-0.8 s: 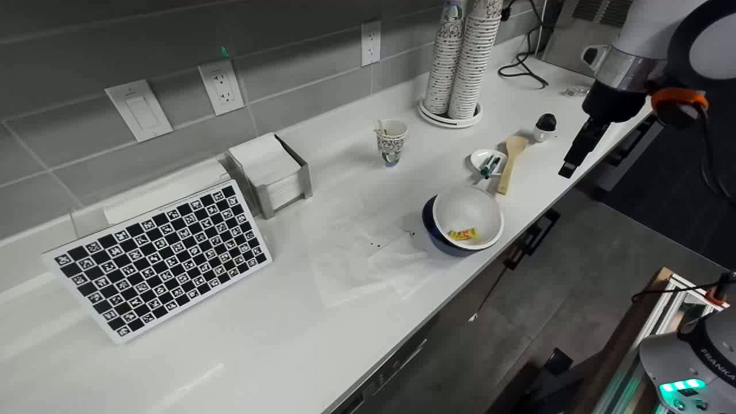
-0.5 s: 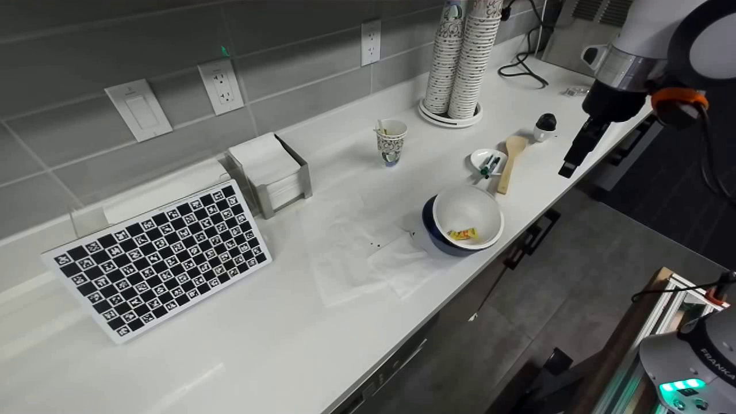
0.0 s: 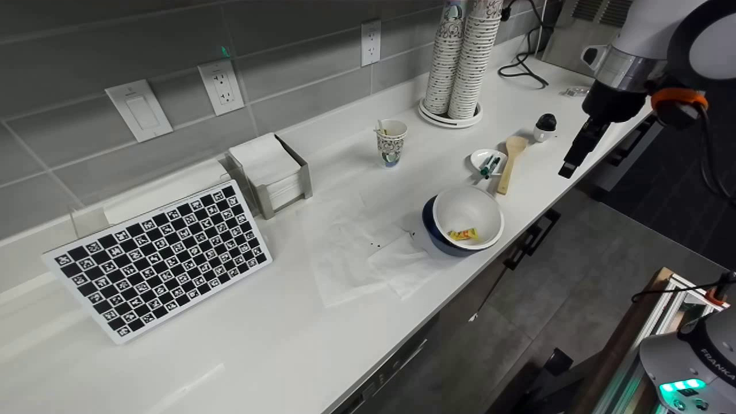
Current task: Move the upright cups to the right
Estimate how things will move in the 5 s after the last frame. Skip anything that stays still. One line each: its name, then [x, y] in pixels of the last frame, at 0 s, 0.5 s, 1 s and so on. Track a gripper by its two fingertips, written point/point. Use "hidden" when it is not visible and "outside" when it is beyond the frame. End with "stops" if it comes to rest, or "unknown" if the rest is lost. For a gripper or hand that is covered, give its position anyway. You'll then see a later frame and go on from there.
gripper: [579, 153]/[564, 174] [579, 153]/[564, 174] [582, 131]/[563, 151] [520, 101]/[502, 120] [489, 105]/[473, 123] [476, 116]/[450, 125] [470, 120]/[443, 127] [450, 123]/[420, 120] [425, 125]/[396, 119] [408, 141]/[391, 137] [404, 144]/[402, 144]

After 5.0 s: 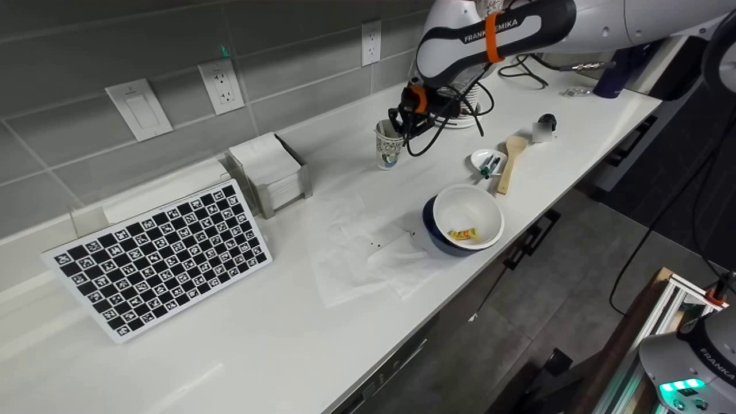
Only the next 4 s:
patterned paper cup: [389, 144] [417, 127] [459, 120] [485, 123] [511, 100] [517, 95] [510, 103] [511, 107] [512, 110]
gripper: [404, 144]/[402, 144] [413, 121]/[412, 121] [474, 121]/[473, 120] [499, 127]/[498, 126] [526, 103]/[525, 103] [532, 100]/[531, 99] [522, 106]/[521, 105] [531, 100]/[519, 93] [574, 71]/[546, 57]

